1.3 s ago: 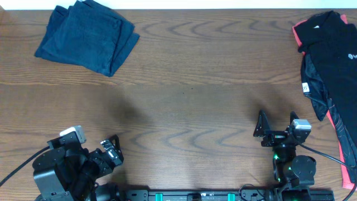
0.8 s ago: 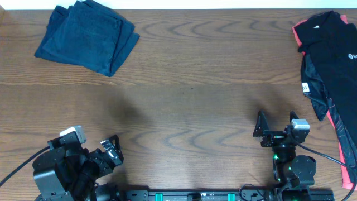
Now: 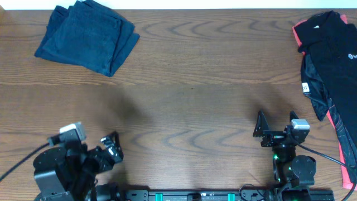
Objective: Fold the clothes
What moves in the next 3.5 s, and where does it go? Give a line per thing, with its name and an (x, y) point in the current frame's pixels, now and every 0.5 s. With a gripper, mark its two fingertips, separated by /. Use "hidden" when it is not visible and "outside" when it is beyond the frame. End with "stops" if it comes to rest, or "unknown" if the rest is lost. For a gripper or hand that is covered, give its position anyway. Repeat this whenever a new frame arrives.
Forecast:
robot's left gripper: (88, 145)/(116, 134) (110, 115)/(137, 116) (107, 116)/(132, 114) (101, 115)/(126, 111) stops

